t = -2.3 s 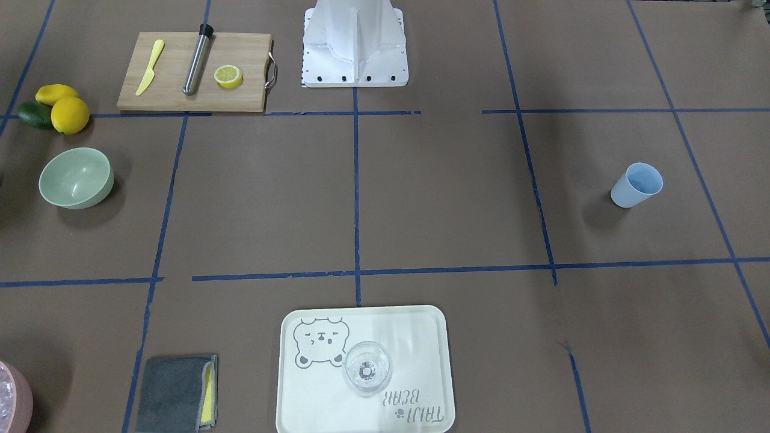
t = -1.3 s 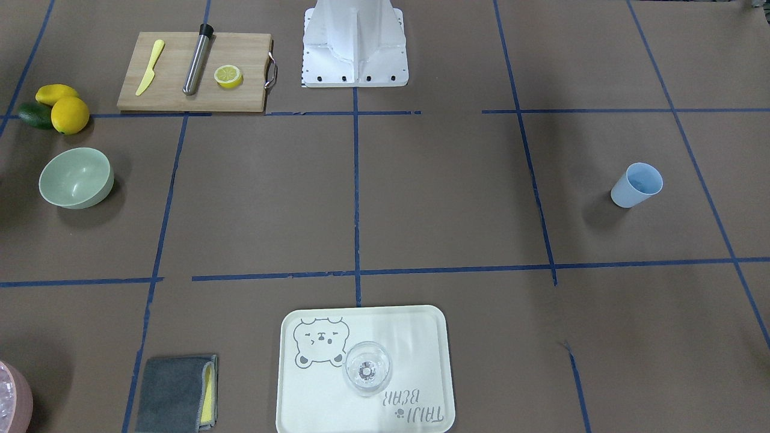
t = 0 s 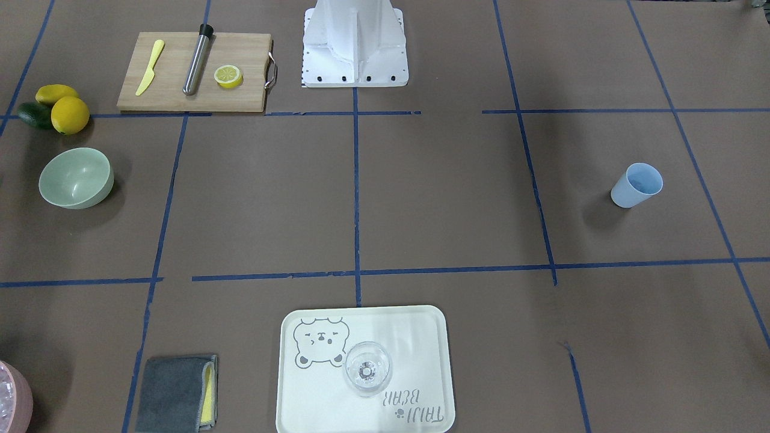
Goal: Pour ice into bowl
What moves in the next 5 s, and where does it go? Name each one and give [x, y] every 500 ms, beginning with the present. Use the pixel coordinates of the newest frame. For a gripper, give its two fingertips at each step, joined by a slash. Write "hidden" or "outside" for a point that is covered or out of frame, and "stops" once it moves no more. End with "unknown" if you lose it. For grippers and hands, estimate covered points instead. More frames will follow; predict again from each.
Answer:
pale green bowl: [76, 178] [76, 178] [76, 178] [76, 178] [110, 181] [148, 185] [186, 188] [271, 178] [366, 166] [448, 180] [453, 183]
robot's right gripper: outside [20, 187]/outside [59, 181]/[15, 194] [71, 180]/[31, 192] [58, 189]/[51, 191] [73, 192]/[71, 193] [144, 197]/[142, 198] [239, 197]/[237, 197] [339, 169]/[337, 169] [419, 180]/[417, 180] [427, 187]/[425, 187]

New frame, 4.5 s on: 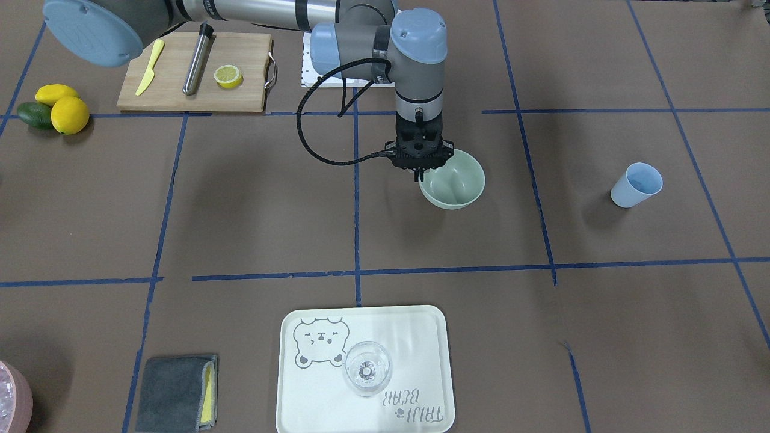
robot's left gripper: outside outside outside outside outside outside outside outside/[736, 168] [713, 166]/[665, 155] [692, 154]/[649, 150] [671, 154]/[630, 151]
robot's right gripper: [420, 180]/[418, 181] [427, 187]/[424, 187] [436, 192]/[411, 194] [364, 232]/[315, 238] [163, 259]/[104, 275] outside outside outside stops

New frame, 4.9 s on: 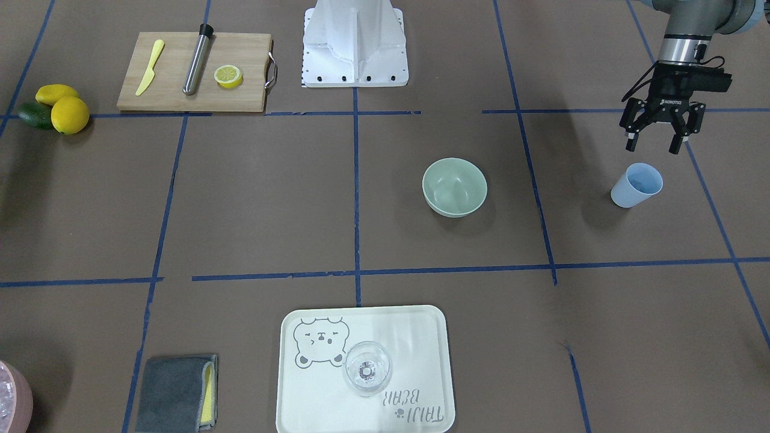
light blue cup: [636, 185] [636, 185] [636, 185] [636, 185] [638, 186] [639, 187] [641, 188] [642, 189] [640, 187] [627, 185] [606, 183]
robot's left gripper: [673, 153]/[632, 151] [660, 161]/[621, 159] [647, 175]/[608, 173] [637, 188]/[600, 185] [636, 191]/[599, 188] [658, 195]/[618, 192] [659, 197]/[619, 194] [658, 198]/[618, 195] [649, 200]/[618, 197] [641, 199]/[609, 193] [617, 199]/[583, 188]

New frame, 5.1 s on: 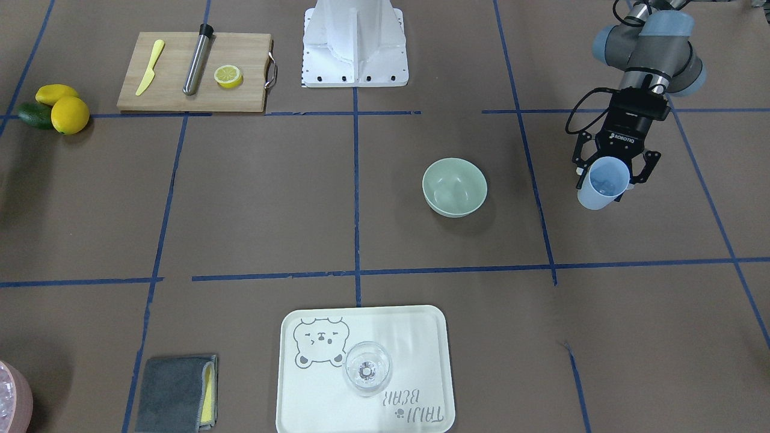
light blue cup: [603, 183] [583, 197] [563, 210] [539, 209] [518, 203] [507, 197] [501, 194] [499, 192] [497, 191] stops
ice cubes: [602, 188] [582, 201] [563, 215] hidden hidden hidden hidden hidden [451, 188] stops
robot's left gripper: [614, 200]/[579, 189] [595, 207]/[561, 195] [579, 227]/[544, 219] [557, 223]/[526, 221] [534, 213]/[514, 216] [516, 202]/[505, 208] [502, 198]/[499, 205] [497, 196]/[501, 204] [498, 194]/[506, 203] stops

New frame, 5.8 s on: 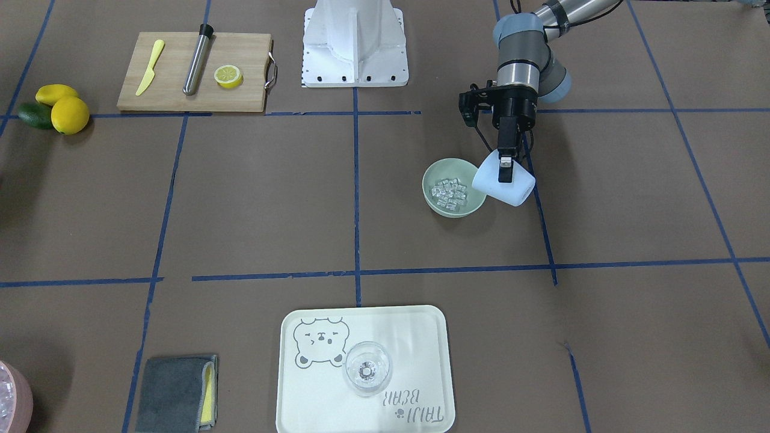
light blue cup: [504, 179] [503, 169] [513, 165] [548, 175] [583, 184] [612, 189] [638, 191] [657, 193] [648, 192] [639, 191] [637, 189]
robot's left gripper: [504, 181]/[509, 194] [520, 171]/[509, 185] [513, 170]/[479, 170] [510, 182]/[474, 172] [576, 198]/[540, 191] [649, 198]/[614, 195] [665, 202]/[633, 202] [669, 205]/[638, 205] [660, 204]/[630, 204] [649, 202]/[619, 201] [653, 197]/[613, 196]

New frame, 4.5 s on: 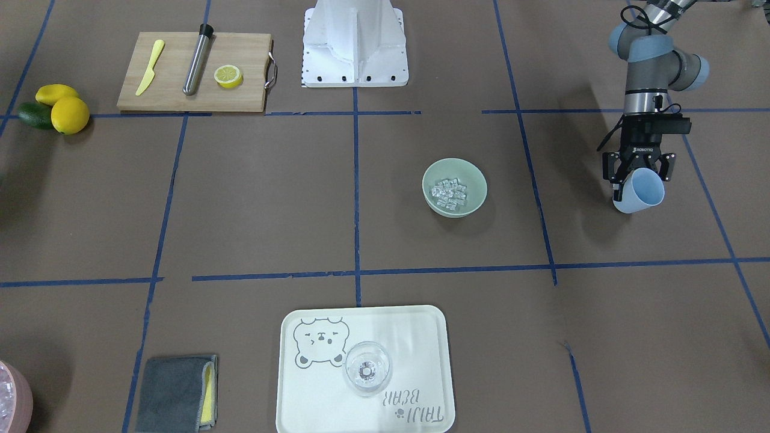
robot's left gripper: [649, 202]/[619, 201] [653, 197]/[613, 196] [656, 187]/[612, 184] [658, 182]/[614, 177] [696, 188]/[646, 181] outside/[718, 181] outside outside outside stops
robot's right gripper: outside outside outside outside outside outside outside [10, 134]/outside [208, 137]/[161, 160] [363, 150]/[315, 162] [449, 181]/[404, 185]

